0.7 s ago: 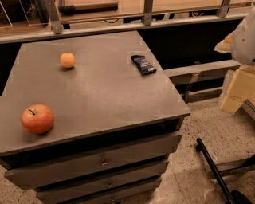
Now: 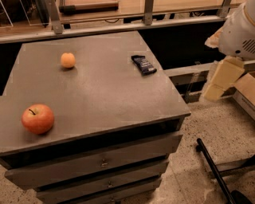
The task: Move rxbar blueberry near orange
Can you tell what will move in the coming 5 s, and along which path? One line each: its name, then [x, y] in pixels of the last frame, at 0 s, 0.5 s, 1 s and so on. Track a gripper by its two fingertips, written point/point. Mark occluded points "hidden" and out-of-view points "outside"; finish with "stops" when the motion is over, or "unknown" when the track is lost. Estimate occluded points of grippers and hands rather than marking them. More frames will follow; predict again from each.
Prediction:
robot gripper with yellow fingers: [204, 102]/[206, 43] [161, 77]/[171, 30] [143, 70]/[157, 29] [138, 71]/[154, 33] [133, 72]/[153, 38] [129, 68]/[153, 41] [127, 65]/[152, 42] [126, 68]/[149, 47] [127, 73]/[146, 53] [131, 70]/[143, 58] [133, 68]/[139, 62]

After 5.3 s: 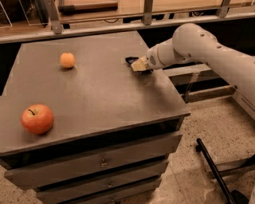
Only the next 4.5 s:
dark blue rxbar snack bar: [139, 65] [135, 64] [126, 60] [106, 53] [97, 51] [95, 54] [94, 59] [93, 64] [92, 70] [92, 70]
robot gripper with yellow fingers: [133, 68]/[139, 62] [130, 67]/[136, 61] [121, 64]/[126, 57] [103, 57]/[108, 49] [94, 56]/[99, 47] [93, 59]/[97, 49] [89, 65]/[97, 52] [85, 72]/[97, 54] [80, 79]/[97, 56] [83, 75]/[100, 49]

